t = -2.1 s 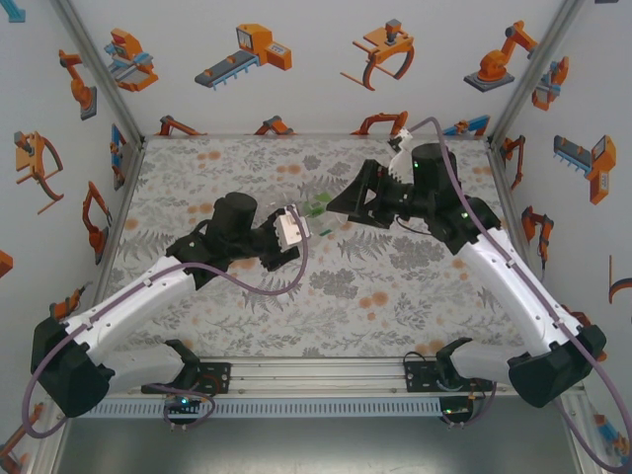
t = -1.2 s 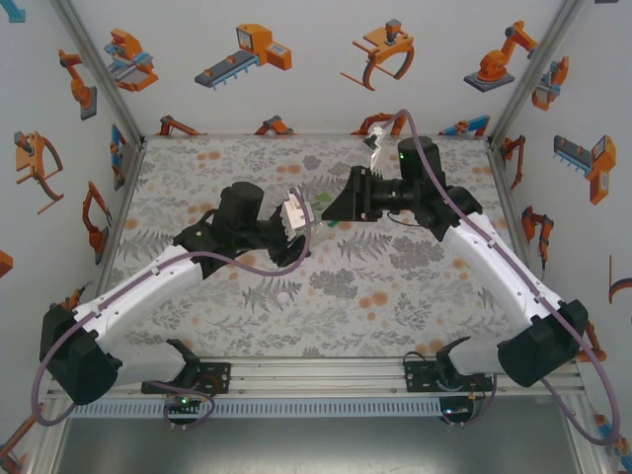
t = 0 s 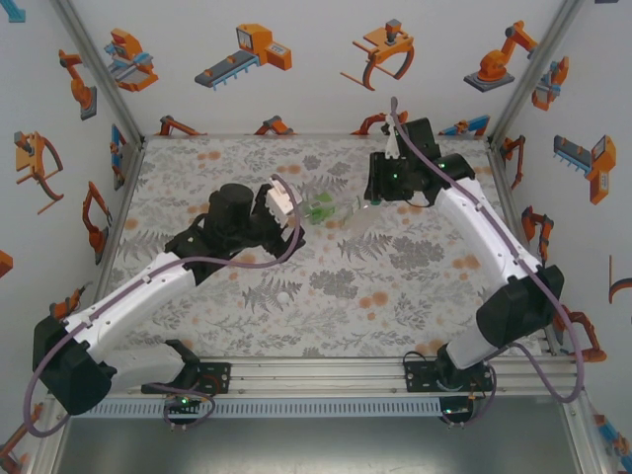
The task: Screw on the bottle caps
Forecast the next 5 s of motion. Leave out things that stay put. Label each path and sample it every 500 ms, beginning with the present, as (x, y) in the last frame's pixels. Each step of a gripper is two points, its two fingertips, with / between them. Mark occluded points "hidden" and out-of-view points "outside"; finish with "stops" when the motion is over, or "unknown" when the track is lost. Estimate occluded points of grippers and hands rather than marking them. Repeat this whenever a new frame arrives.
clear bottle with dark green band: (363, 214) (397, 186) stops
clear bottle with lime green label: (318, 203) (318, 203) (318, 203) (318, 203) (318, 203) (318, 203) (322, 201) (328, 196) (330, 191) stops
robot's left gripper: (294, 205)/(311, 229) (282, 204)/(302, 221) (284, 204)/(303, 221) (285, 205)/(304, 222) (285, 205)/(304, 222) (305, 188)/(321, 204) (319, 194)/(334, 211) (322, 191)/(338, 207) (327, 184)/(344, 198) (324, 191)/(341, 202) (324, 191)/(342, 201)
robot's right gripper: (367, 178)/(383, 178) (395, 156)/(410, 156) (390, 155)/(405, 153) (389, 158)/(404, 155) (388, 148)/(410, 143) (400, 156)/(424, 154) (406, 184)/(430, 182) (406, 190)/(430, 188) stops

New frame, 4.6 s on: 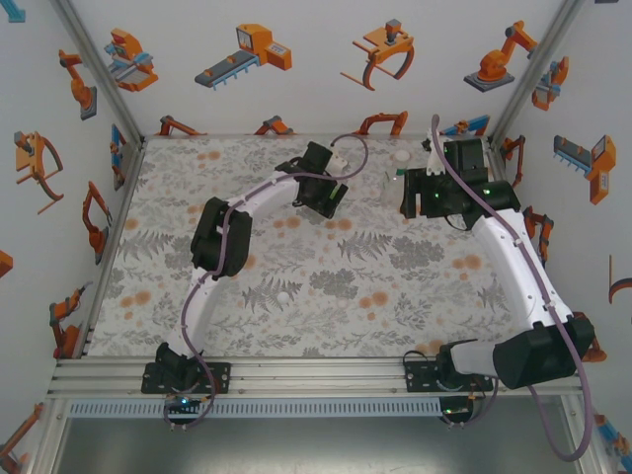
clear bottle with lime green label: (330, 191) (329, 189) (323, 193) (311, 204) (298, 216) (286, 225) (278, 225) stops
robot's left gripper: (324, 192)/(341, 203) (326, 191)/(341, 200) (319, 202)/(332, 211) (305, 204)/(319, 215) (280, 217)/(296, 228) (273, 226)/(288, 237) (267, 223)/(282, 233) stops
robot's right gripper: (404, 191)/(428, 190) (404, 194)/(428, 193) (404, 199)/(426, 198) (385, 213)/(405, 211) (356, 260)/(374, 256) (338, 285)/(354, 279) (331, 284)/(346, 278) (329, 287)/(341, 282) (330, 291)/(341, 286) stops

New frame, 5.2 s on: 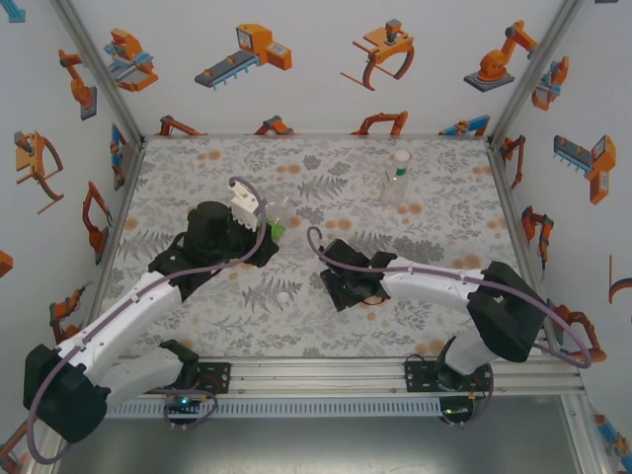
robot's right gripper: (330, 291)/(343, 284) (330, 291)/(342, 285) (329, 291)/(341, 285) (328, 291)/(340, 285) (330, 293)/(340, 288) (330, 279)/(335, 278) (322, 258)/(328, 258) (327, 254)/(343, 254) (333, 257)/(340, 257) (315, 248)/(320, 249) (329, 240)/(340, 244)

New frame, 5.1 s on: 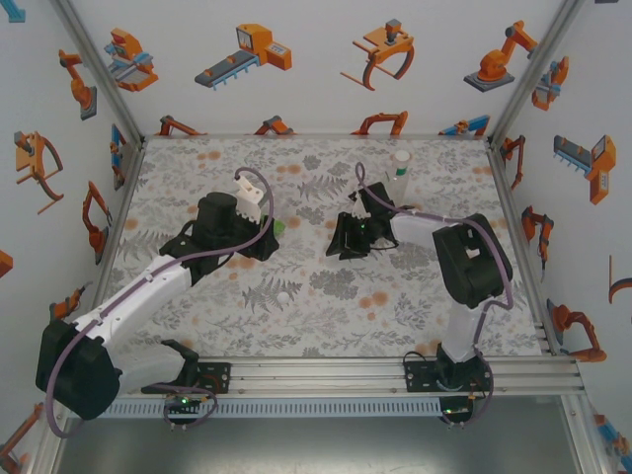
clear bottle with lime green label: (274, 220) (273, 218) (271, 215) (271, 216) (272, 217) (272, 217) (272, 217) (272, 217) (273, 217) (281, 214) (285, 211)
robot's left gripper: (264, 222)/(280, 229) (264, 219)/(280, 226) (262, 216)/(277, 222) (261, 218)/(277, 225) (263, 218)/(278, 225) (263, 218)/(279, 225) (263, 218)/(279, 225) (262, 217)/(278, 224) (264, 218)/(279, 225) (275, 215)/(287, 229) (279, 204)/(286, 226)
robot's right gripper: (330, 240)/(341, 244) (319, 236)/(333, 234) (320, 249)/(334, 245) (319, 251)/(331, 247) (320, 251)/(332, 246) (321, 252)/(332, 246) (320, 253)/(331, 247) (319, 254)/(329, 247) (320, 253)/(328, 247) (335, 213)/(345, 210) (329, 190)/(334, 181)

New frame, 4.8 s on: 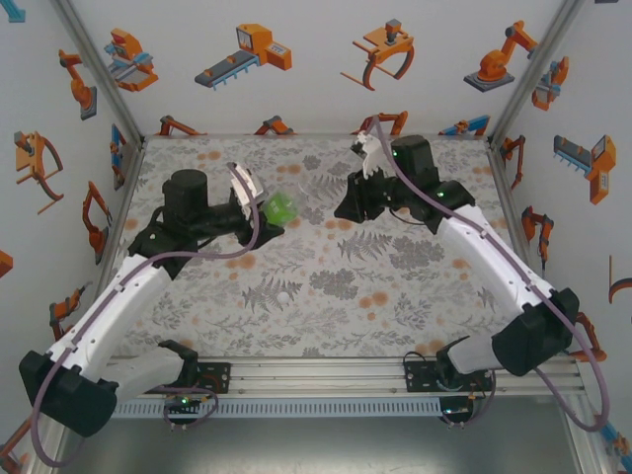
clear bottle with lime green label: (283, 207) (286, 217) (287, 220) (287, 222) (288, 225) (289, 229) (290, 232) (290, 235) (291, 237) (291, 237) (289, 226)
white bottle cap: hidden (329, 197) (333, 199) (335, 198) (332, 204) (326, 211) (321, 219) (320, 222) (321, 225) (320, 225) hidden
robot's left gripper: (278, 200)/(287, 219) (281, 209)/(286, 232) (282, 212)/(286, 235) (283, 214)/(286, 237) (284, 217)/(286, 241) (285, 221)/(287, 245) (286, 224)/(287, 247) (287, 228)/(288, 251) (289, 227)/(289, 250) (291, 229)/(289, 252) (287, 222)/(289, 244)
robot's right gripper: (333, 196)/(341, 190) (327, 188)/(329, 177) (329, 194)/(331, 181) (332, 194)/(333, 179) (326, 204)/(324, 190) (318, 213)/(316, 199) (315, 218)/(312, 203) (315, 225)/(312, 210) (318, 228)/(314, 212) (317, 230)/(314, 213) (306, 202)/(310, 193)

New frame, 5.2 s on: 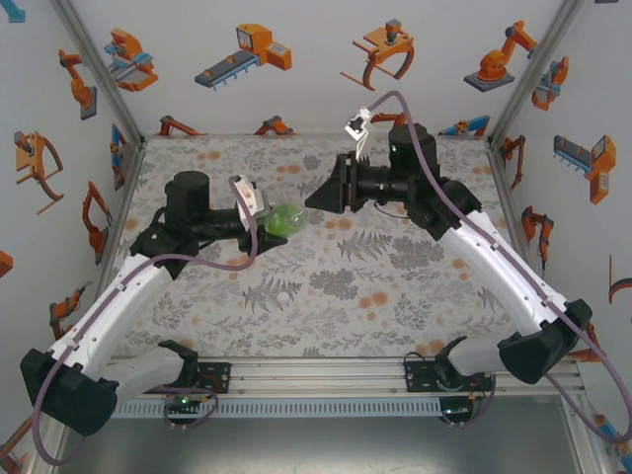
clear bottle with lime green label: (288, 219) (292, 215) (296, 214) (297, 214) (297, 216) (299, 222) (300, 234) (302, 241) (302, 241) (303, 237) (305, 223)
white bottle cap: hidden (313, 202) (316, 201) (318, 201) (320, 203) (323, 210) (326, 222) (328, 231) (329, 230) (329, 226) hidden
robot's left gripper: (286, 210)/(291, 232) (288, 209)/(294, 228) (295, 205)/(300, 226) (296, 207)/(300, 228) (296, 206)/(301, 227) (298, 211)/(302, 232) (302, 227)/(302, 248) (302, 235)/(301, 256) (303, 233)/(302, 254) (303, 230)/(302, 252) (305, 215)/(308, 236)
robot's right gripper: (308, 182)/(315, 180) (316, 180)/(324, 188) (317, 175)/(332, 183) (332, 168)/(347, 170) (340, 175)/(355, 168) (341, 200)/(350, 182) (339, 220)/(340, 198) (332, 230)/(330, 206) (327, 230)/(325, 211) (325, 222)/(325, 208) (330, 187)/(337, 190)

